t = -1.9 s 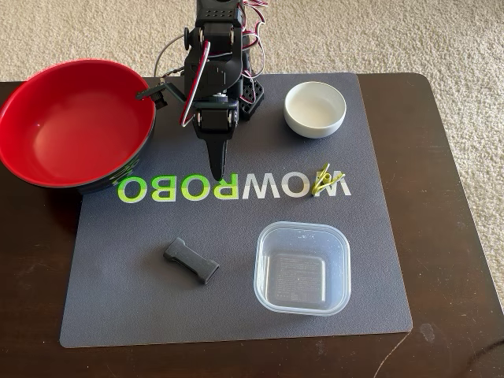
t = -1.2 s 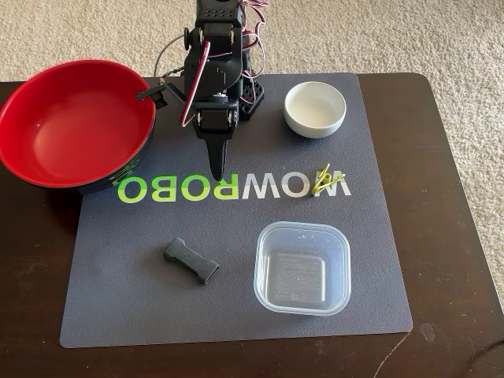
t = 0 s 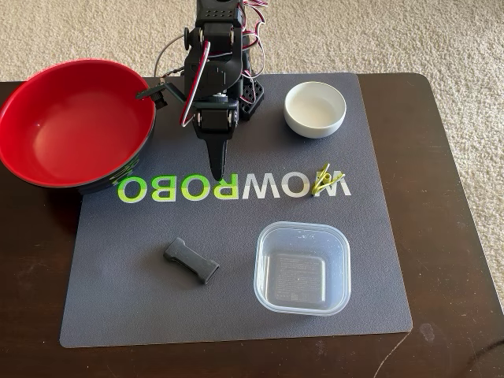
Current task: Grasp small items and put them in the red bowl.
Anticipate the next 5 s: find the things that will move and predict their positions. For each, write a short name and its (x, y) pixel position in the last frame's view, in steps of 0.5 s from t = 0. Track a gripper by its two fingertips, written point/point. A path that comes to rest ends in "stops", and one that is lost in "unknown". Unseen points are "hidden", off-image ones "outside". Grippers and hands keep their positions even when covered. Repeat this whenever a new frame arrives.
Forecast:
clear plastic container: (302, 269) (302, 269) (302, 269) (302, 269) (302, 269) (302, 269) (283, 262) (215, 213) (146, 163) (85, 130) (85, 130)
black robot gripper: (218, 176)/(218, 181) (218, 176)/(218, 181) (218, 176)/(218, 181) (220, 184)/(237, 188) (235, 171)/(264, 183) (243, 241)/(265, 257) (247, 249)/(254, 256) (197, 188)/(200, 195) (148, 127)/(147, 134) (96, 76)/(89, 86) (160, 49)/(167, 57)

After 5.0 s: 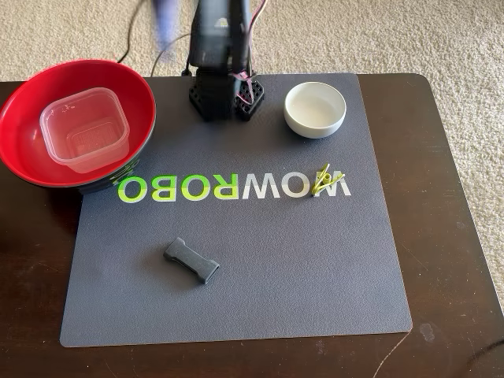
small white bowl: (315, 109) (315, 109) (310, 126) (305, 143) (286, 160) (201, 159) (90, 112) (89, 127) (89, 135) stops
black robot gripper: (160, 49)/(167, 57) (283, 132)/(313, 118) (277, 142)/(299, 133) (270, 152)/(284, 147) (253, 159)/(259, 160) (180, 142)/(185, 147) (94, 86)/(93, 93) (83, 97)/(79, 105) (118, 168)/(114, 179) (180, 250)/(172, 270) (187, 245)/(179, 262)

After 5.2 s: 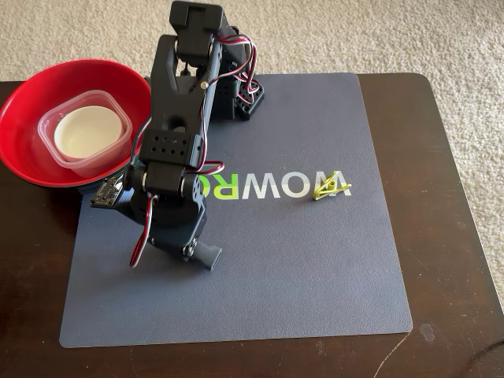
dark grey plastic piece: (193, 250) (186, 175) (118, 119) (101, 105) (107, 114) (118, 129) (113, 131) (99, 124) stops
black robot gripper: (187, 242)/(180, 254) (183, 174)/(180, 187) (110, 118)/(106, 131) (94, 110)/(89, 124) (102, 120)/(99, 135) (116, 134)/(116, 150) (123, 128)/(128, 146) (217, 142)/(228, 157) (286, 164)/(300, 183) (307, 176)/(316, 199) (318, 174)/(323, 189)

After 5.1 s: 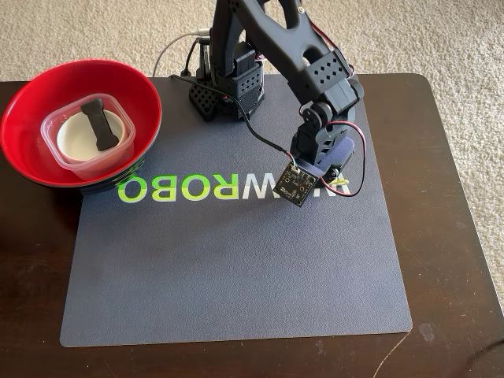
yellow-green wire clip: (329, 178) (328, 177) (328, 176) (328, 176) (331, 172) (341, 195) (350, 219) (350, 219) (349, 218) (347, 214) (344, 210)
black robot gripper: (320, 173)/(324, 186) (321, 170)/(325, 184) (321, 169)/(325, 185) (321, 169)/(324, 187) (320, 169)/(322, 180) (307, 180)/(309, 188) (308, 191)/(314, 201) (356, 196)/(378, 214) (354, 205)/(380, 229) (349, 206)/(365, 225) (345, 207)/(349, 220)

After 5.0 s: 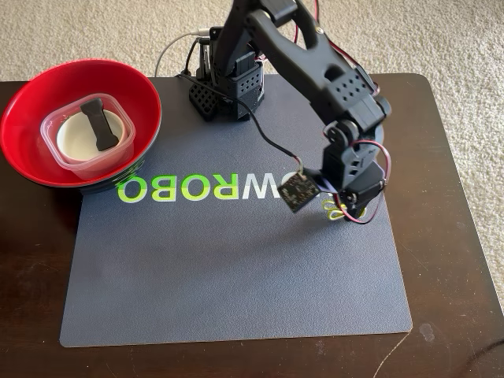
yellow-green wire clip: (344, 210) (226, 207) (123, 151) (80, 118) (87, 143) stops
black robot gripper: (345, 207)/(349, 220) (221, 201)/(220, 214) (117, 144)/(111, 154) (80, 88)/(65, 102) (135, 113)/(119, 129) (211, 161)/(210, 167) (223, 171)/(223, 176) (224, 176)/(224, 180) stops

